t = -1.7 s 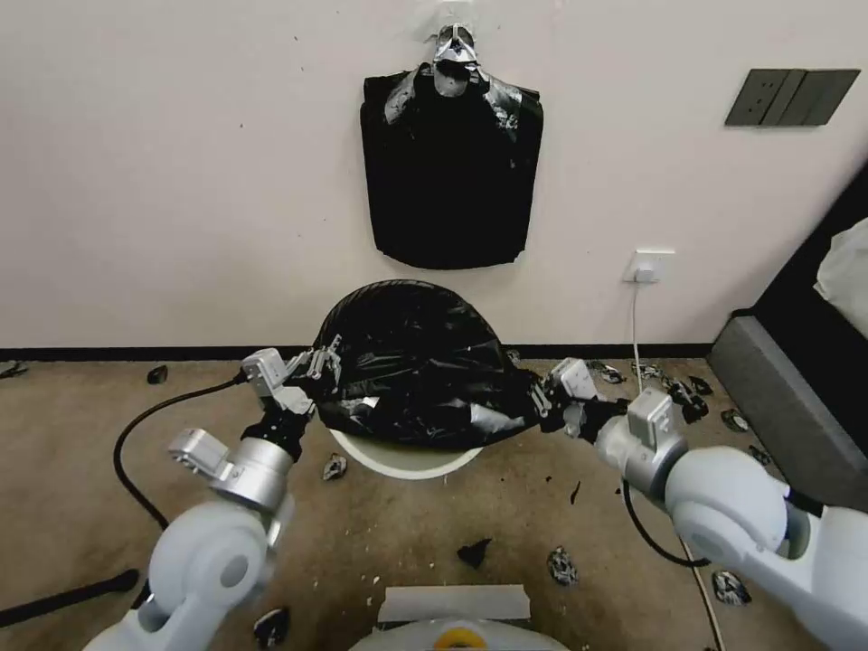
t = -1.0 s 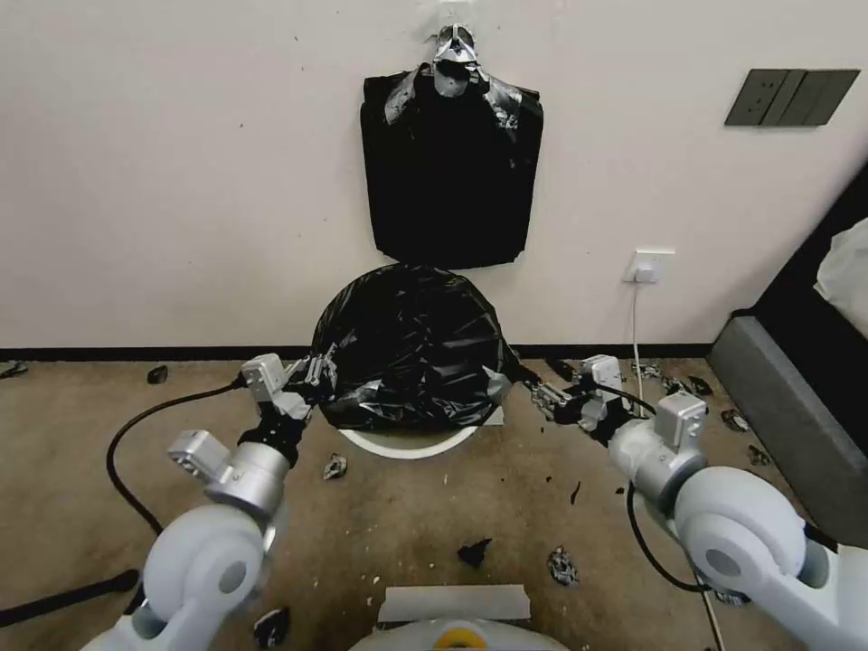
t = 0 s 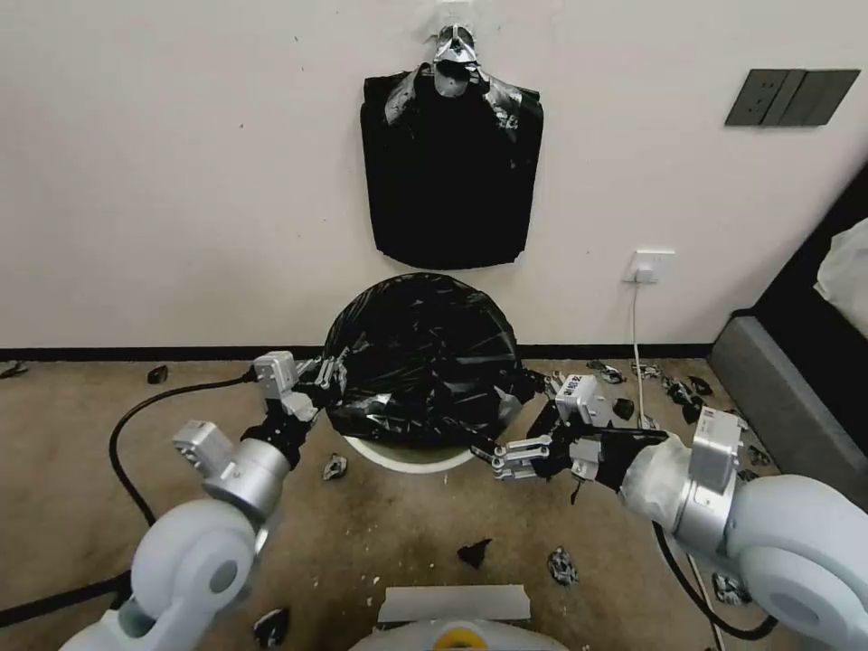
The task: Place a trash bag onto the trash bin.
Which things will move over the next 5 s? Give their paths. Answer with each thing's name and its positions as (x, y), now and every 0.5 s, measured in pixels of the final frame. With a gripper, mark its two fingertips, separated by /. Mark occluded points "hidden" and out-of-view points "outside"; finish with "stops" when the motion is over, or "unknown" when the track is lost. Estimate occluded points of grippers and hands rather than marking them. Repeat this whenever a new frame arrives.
black trash bag: (425, 362) (428, 363) (431, 365) (439, 376) (448, 389) (436, 380) (418, 377) (418, 386) (456, 409) (459, 417) (462, 418)
white trash bin: (420, 376) (424, 374) (428, 372) (436, 379) (445, 389) (433, 379) (416, 375) (417, 385) (455, 409) (459, 417) (462, 418)
robot's left gripper: (348, 335)/(351, 335) (354, 337)/(357, 337) (357, 336)/(361, 336) (352, 336)/(355, 335) (362, 348)/(365, 347) (367, 364)/(371, 363) (356, 357)/(359, 356) (327, 350)/(331, 349) (350, 356)/(354, 356) (397, 369)/(401, 369) (397, 370)/(401, 370)
robot's right gripper: (503, 372)/(454, 428) (493, 388)/(468, 417) (477, 415)/(477, 415) (455, 451)/(455, 451) (469, 496)/(469, 496) (489, 466)/(485, 493) (503, 455)/(489, 530) (491, 437)/(472, 467) (473, 407)/(473, 407) (483, 413)/(483, 413) (450, 413)/(449, 413)

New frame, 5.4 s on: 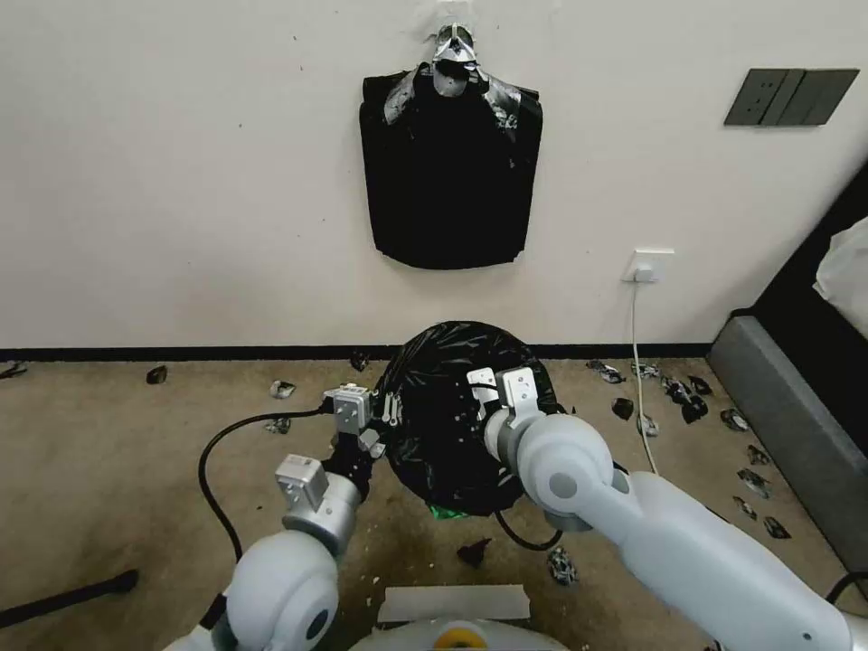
black trash bag: (465, 419) (469, 420) (474, 425) (481, 430) (483, 433) (480, 434) (470, 440) (464, 446) stops
white trash bin: (465, 419) (468, 420) (473, 425) (480, 430) (481, 433) (479, 434) (467, 443) (462, 452) stops
robot's left gripper: (398, 369)/(402, 370) (400, 371)/(404, 372) (404, 375)/(407, 375) (407, 379)/(411, 379) (411, 382)/(415, 383) (404, 388)/(408, 388) (392, 415)/(396, 414) (398, 428)/(401, 427) (392, 428)/(416, 420) (321, 406)/(381, 406) (237, 431)/(312, 431)
robot's right gripper: (452, 408)/(452, 408) (454, 407)/(453, 407) (456, 412)/(456, 412) (459, 415)/(459, 415) (459, 421)/(459, 421) (465, 421)/(462, 422) (474, 425)/(441, 444) (489, 421)/(435, 450) (497, 412)/(442, 438) (555, 378)/(497, 391) (653, 407)/(584, 411)

